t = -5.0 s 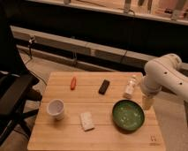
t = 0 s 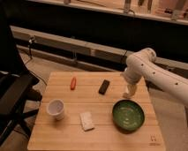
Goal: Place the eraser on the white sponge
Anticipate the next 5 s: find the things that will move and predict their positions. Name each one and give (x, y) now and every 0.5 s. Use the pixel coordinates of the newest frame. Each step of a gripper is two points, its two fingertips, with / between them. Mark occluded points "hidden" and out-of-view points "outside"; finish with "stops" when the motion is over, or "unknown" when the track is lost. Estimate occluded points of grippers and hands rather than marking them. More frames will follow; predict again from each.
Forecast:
robot's right gripper: (131, 95)/(122, 77) (130, 94)/(121, 77) (129, 94)/(120, 77) (128, 93)/(119, 76) (127, 93)/(118, 76) (127, 93)/(117, 76) (126, 92)/(116, 76) (125, 92)/(115, 76) (124, 92)/(114, 77) (123, 92)/(113, 77) (123, 92)/(112, 78)

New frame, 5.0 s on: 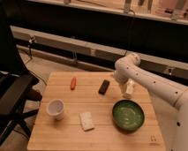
robot's right gripper: (123, 92)/(112, 78) (122, 92)/(111, 78) (121, 92)/(110, 79) (120, 92)/(109, 79) (120, 92)/(107, 80) (119, 92)/(106, 80) (117, 92)/(104, 80) (116, 91)/(103, 81) (114, 91)/(101, 81) (113, 91)/(100, 81) (112, 91)/(99, 81)

